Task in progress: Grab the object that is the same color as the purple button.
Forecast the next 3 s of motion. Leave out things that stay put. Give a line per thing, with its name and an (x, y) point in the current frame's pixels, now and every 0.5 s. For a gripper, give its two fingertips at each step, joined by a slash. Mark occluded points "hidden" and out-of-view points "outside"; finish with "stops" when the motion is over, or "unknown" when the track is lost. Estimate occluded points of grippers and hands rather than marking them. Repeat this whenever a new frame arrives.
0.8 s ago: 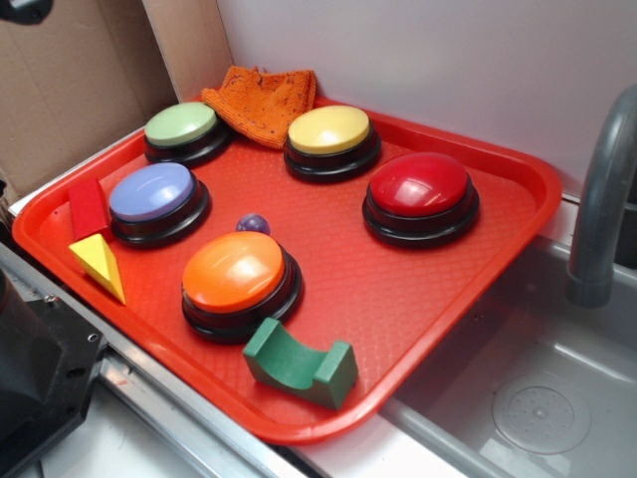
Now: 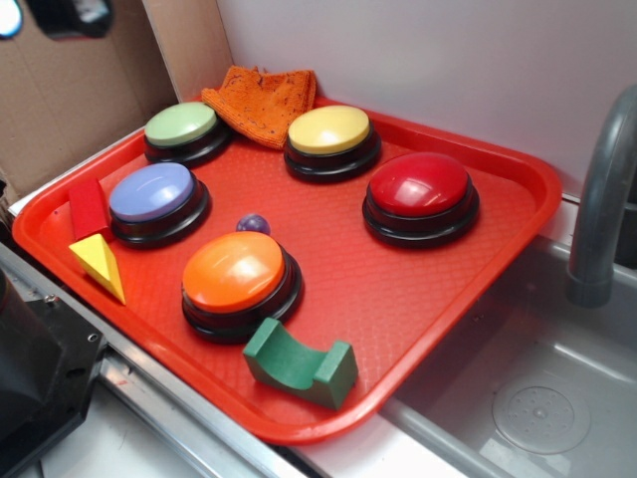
small purple ball: (253, 229) (253, 229) (253, 229) (253, 229) (252, 229) (236, 190) (209, 125)
robot's right gripper: (20, 45)/(90, 44) (104, 116)/(188, 99) (189, 186)/(269, 174) (223, 226)/(299, 214) (230, 247)/(294, 236) (231, 244)/(279, 238) (207, 141)/(252, 145)

